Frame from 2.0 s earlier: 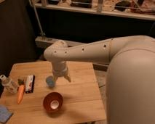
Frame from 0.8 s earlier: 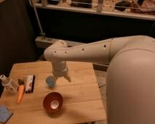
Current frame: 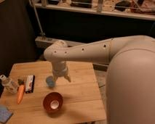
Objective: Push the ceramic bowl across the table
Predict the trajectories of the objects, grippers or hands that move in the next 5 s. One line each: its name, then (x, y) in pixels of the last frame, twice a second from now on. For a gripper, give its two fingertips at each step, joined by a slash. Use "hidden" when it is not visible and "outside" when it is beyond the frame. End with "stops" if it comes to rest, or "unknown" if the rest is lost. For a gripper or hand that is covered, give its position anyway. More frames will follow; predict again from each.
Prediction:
robot's right gripper: (55, 82)/(70, 81) (53, 82)/(68, 80) (56, 87)/(66, 86) (61, 86)/(62, 86) (61, 83)/(62, 83) (61, 83)/(62, 83) (61, 83)/(62, 83) (61, 83)/(62, 83) (61, 83)/(62, 83) (63, 84)/(64, 84) (62, 85)/(63, 84)

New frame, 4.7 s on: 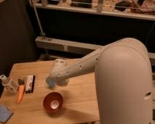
red-brown ceramic bowl: (53, 102) (53, 102) (53, 102) (53, 102) (52, 103) (43, 108) (37, 112) (36, 112) (35, 113) (34, 114) (34, 115)
robot's right gripper: (62, 85)/(63, 84) (62, 85)/(63, 85) (63, 91)/(64, 91) (68, 90)/(69, 90) (64, 95)/(65, 94) (52, 101)/(53, 101) (46, 105)/(47, 104) (51, 98)/(52, 97) (49, 93)/(50, 92) (46, 96)/(47, 95) (40, 100)/(41, 99)

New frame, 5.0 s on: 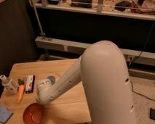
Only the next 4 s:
robot's right gripper: (40, 100)/(41, 99) (42, 102)/(43, 101) (46, 99)/(47, 98) (45, 102)/(45, 101) (40, 107)/(41, 106) (24, 122)/(25, 121) outside outside outside

